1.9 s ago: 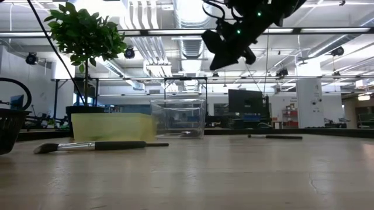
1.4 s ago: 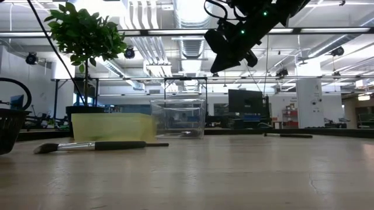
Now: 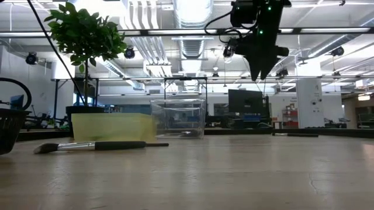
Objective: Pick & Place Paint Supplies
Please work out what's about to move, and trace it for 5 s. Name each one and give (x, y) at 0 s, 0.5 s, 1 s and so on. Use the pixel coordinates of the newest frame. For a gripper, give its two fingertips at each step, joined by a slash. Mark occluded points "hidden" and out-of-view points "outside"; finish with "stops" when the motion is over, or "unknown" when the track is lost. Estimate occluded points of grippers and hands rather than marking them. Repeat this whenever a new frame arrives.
small black-handled paintbrush: (295, 135) (295, 135) (295, 135) (295, 135) (295, 135) (295, 135) (294, 135) (277, 116) (233, 90) (178, 66) (182, 93)
robot's right gripper: (254, 80)/(262, 79) (259, 92)/(267, 90) (267, 122)/(274, 118) (269, 129)/(276, 127) (270, 136)/(278, 135) (274, 139)/(279, 138) (278, 139)/(278, 139) (264, 116)/(264, 116) (220, 63)/(221, 63) (173, 52)/(173, 52) (178, 85)/(178, 85)

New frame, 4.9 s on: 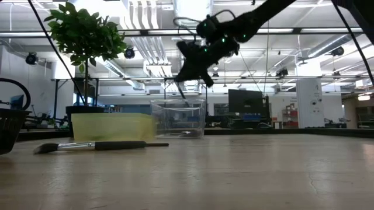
small black-handled paintbrush: (180, 91) (189, 103) (190, 104) (184, 130) (183, 134) stops
thick brush with silver ferrule: (90, 146) (90, 146) (90, 146) (90, 146) (90, 146) (90, 146) (90, 146) (90, 146) (91, 146) (94, 146) (98, 146)
robot's left gripper: outside outside outside outside outside (121, 7)/(111, 0) (107, 50)/(98, 43) (69, 104)/(58, 101) (68, 127)/(58, 126) (55, 147)/(46, 147) (56, 152)/(54, 152)
robot's right gripper: (175, 78)/(175, 78) (184, 92)/(185, 93) (183, 91)/(184, 91) (181, 88)/(185, 93) (172, 64)/(177, 72) (191, 18)/(195, 29) (221, 23)/(223, 32) (244, 13)/(244, 24) (244, 15)/(244, 27) stops

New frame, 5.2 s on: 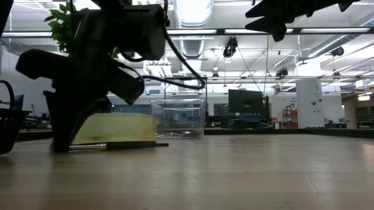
thick brush with silver ferrule: (103, 146) (155, 97) (196, 64) (192, 89) (187, 115) (184, 131) stops
long thin black paintbrush: (120, 145) (120, 145) (120, 145) (120, 145) (120, 145) (120, 145) (120, 145) (120, 145) (120, 145) (127, 139) (137, 129)
robot's left gripper: (61, 151)/(60, 151) (129, 102)/(129, 102) (175, 72)/(176, 72) (176, 90)/(176, 90) (172, 94)/(175, 93) (172, 90)/(174, 86) (133, 73)/(128, 66) (91, 113)/(84, 114) (80, 134)/(73, 137) (77, 145)/(70, 148) (77, 149)/(76, 149)

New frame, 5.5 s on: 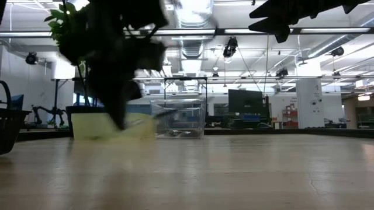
long thin black paintbrush: (148, 118) (173, 91) (185, 77) (185, 93) (184, 122) (182, 133) stops
robot's left gripper: (114, 134)/(114, 134) (195, 70)/(195, 70) (177, 89)/(177, 89) (174, 92)/(176, 91) (180, 80)/(185, 75) (149, 38)/(148, 29) (127, 28)/(122, 21) (109, 41)/(103, 35) (103, 55)/(96, 49) (102, 69)/(94, 64) (94, 94)/(87, 90)
robot's right gripper: (249, 17)/(249, 28) (250, 17)/(249, 28) (250, 17)/(249, 28) (250, 17)/(249, 28) (250, 18)/(249, 29) (250, 19)/(249, 30) (250, 18)/(249, 29) (250, 18)/(249, 29) (250, 19)/(249, 30) (250, 12)/(248, 23) (254, 6)/(247, 16)

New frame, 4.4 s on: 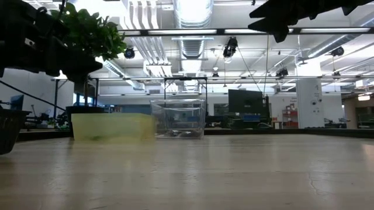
robot's left gripper: (102, 66)/(95, 62) (95, 92)/(87, 88) (94, 94)/(86, 91) (94, 94)/(87, 91) (94, 95)/(86, 92) (94, 95)/(86, 92) (95, 93)/(87, 90) (100, 78)/(92, 75) (98, 63)/(91, 58) (96, 66)/(89, 63) (97, 69)/(90, 66)
robot's right gripper: (250, 17)/(248, 28) (253, 7)/(247, 16) outside/(264, 2) (300, 33)/(291, 42) (293, 54)/(286, 60) (292, 64)/(285, 69) stops

